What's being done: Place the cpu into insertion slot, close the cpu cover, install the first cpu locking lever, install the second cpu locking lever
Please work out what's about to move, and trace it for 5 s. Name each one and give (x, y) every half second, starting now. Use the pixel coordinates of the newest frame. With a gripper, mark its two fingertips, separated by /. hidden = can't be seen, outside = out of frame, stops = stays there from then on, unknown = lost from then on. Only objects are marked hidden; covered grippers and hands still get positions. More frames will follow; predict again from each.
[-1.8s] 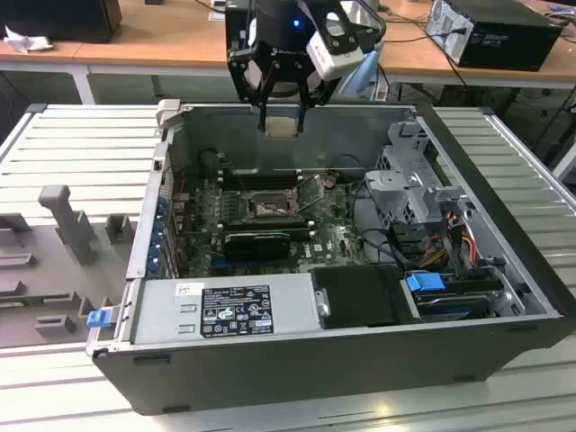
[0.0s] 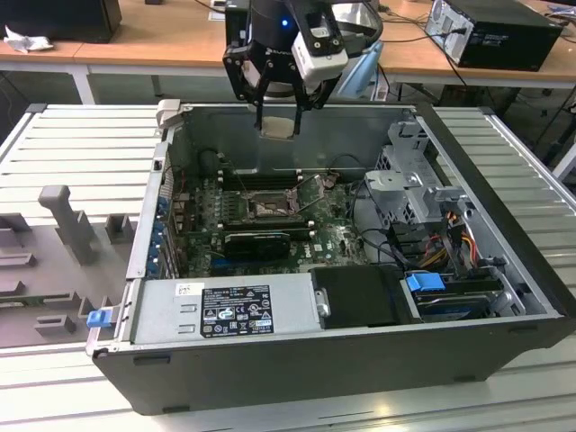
gripper: (294, 132)/(262, 128) (294, 132)/(263, 127) (295, 133)/(264, 127) (295, 134)/(265, 126) (296, 135)/(267, 126) (296, 136)/(269, 126) (297, 137)/(270, 126) (297, 138)/(272, 125) (297, 139)/(273, 125) stops

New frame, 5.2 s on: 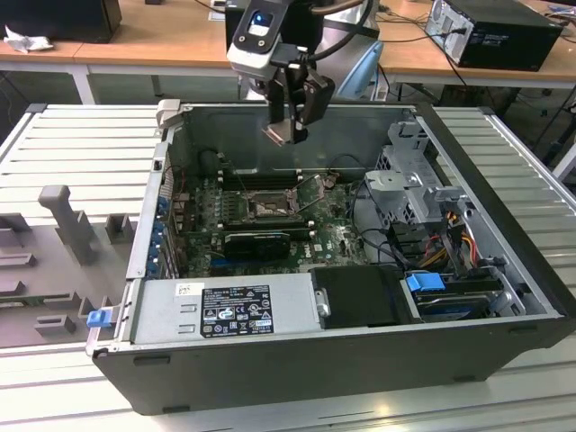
silver CPU chip: (284, 131) (285, 132) (286, 133) (287, 134) (288, 135) (288, 136) (286, 139) (285, 142) stops
gripper: (296, 142)/(278, 126) (296, 143)/(279, 126) (295, 144)/(281, 126) (294, 145)/(283, 127) (294, 146)/(284, 128) (292, 148)/(286, 129) (290, 151)/(284, 133) (288, 153)/(283, 134) stops

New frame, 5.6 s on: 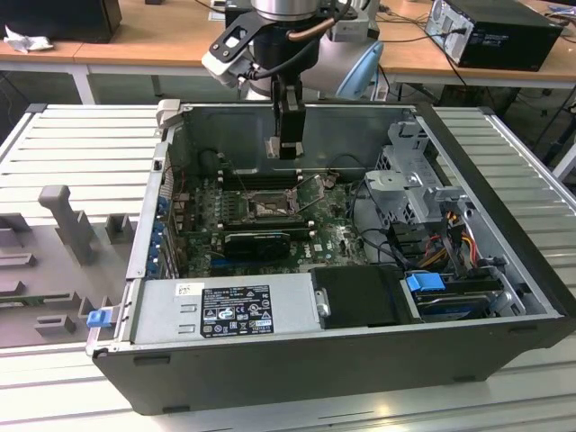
silver CPU chip: (284, 148) (284, 149) (284, 151) (283, 156) (283, 162) (282, 170) (282, 178) (281, 181) (279, 184) stops
gripper: (287, 159)/(283, 140) (287, 160)/(283, 141) (286, 162)/(283, 144) (286, 166)/(283, 147) (285, 174)/(282, 155) (285, 181)/(281, 162) (283, 189)/(280, 171) (282, 194)/(279, 175) (281, 196)/(278, 177) stops

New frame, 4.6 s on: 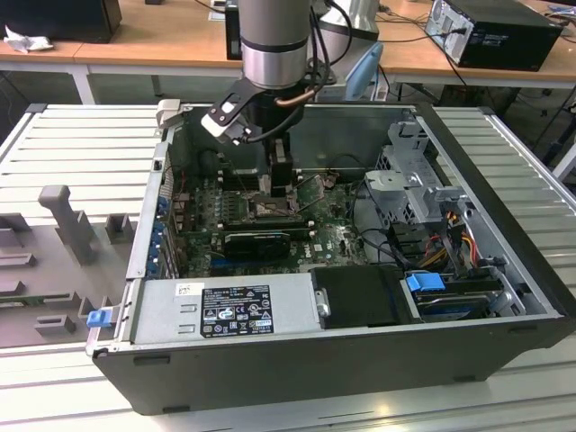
silver CPU chip: (276, 185) (276, 185) (276, 186) (275, 188) (275, 193) (274, 196) (274, 198) (273, 200) stops
gripper: (278, 196)/(275, 178) (277, 196)/(274, 178) (277, 196)/(274, 178) (276, 200)/(273, 181) (276, 203)/(273, 185) (275, 207)/(272, 189) (274, 209)/(271, 191) (272, 211)/(270, 193) stops

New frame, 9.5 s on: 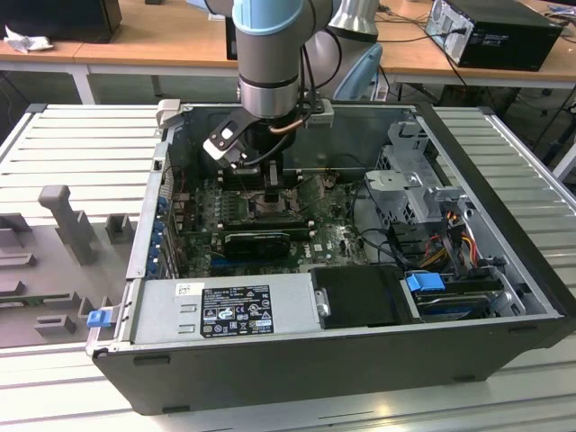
gripper: (272, 201)/(272, 201) (272, 200)/(272, 199) (272, 195)/(272, 195) (275, 195)/(275, 195) (282, 195)/(282, 195) (284, 192)/(284, 192) (287, 187)/(287, 187) (296, 186)/(296, 185) (303, 183)/(303, 183) (318, 183)/(318, 182) (325, 183)/(325, 183)

